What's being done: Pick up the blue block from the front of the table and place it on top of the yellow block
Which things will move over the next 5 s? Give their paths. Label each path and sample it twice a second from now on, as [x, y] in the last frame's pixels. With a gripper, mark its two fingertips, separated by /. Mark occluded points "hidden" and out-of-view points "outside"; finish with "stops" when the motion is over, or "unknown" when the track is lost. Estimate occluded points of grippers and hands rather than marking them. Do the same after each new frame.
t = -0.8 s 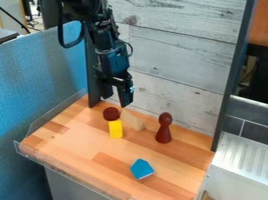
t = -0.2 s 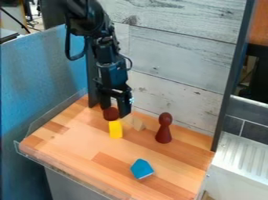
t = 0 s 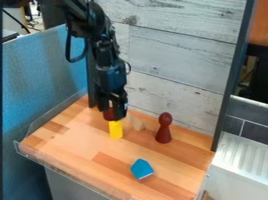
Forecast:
blue block: [142, 169] [142, 169] [142, 169] [142, 169] [142, 169] [142, 169] [141, 167] [139, 161] [137, 155] [124, 121] [115, 116]
robot gripper: [103, 110]/[119, 119] [119, 136]/[129, 153] [127, 147]/[135, 166] [132, 148]/[140, 168] [134, 150]/[143, 170] [137, 153]/[146, 174] [137, 155]/[147, 174] [135, 153]/[145, 171] [133, 152]/[142, 167] [120, 117]/[132, 130] [111, 113]/[123, 125]

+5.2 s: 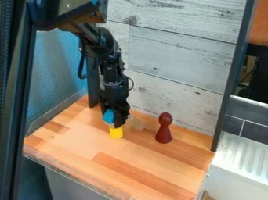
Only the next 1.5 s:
blue block: [112, 117] [113, 119] [116, 121] [118, 123]
robot gripper: [108, 115]/[119, 127] [108, 116]/[120, 127] [109, 115]/[123, 125] [110, 114]/[126, 123]

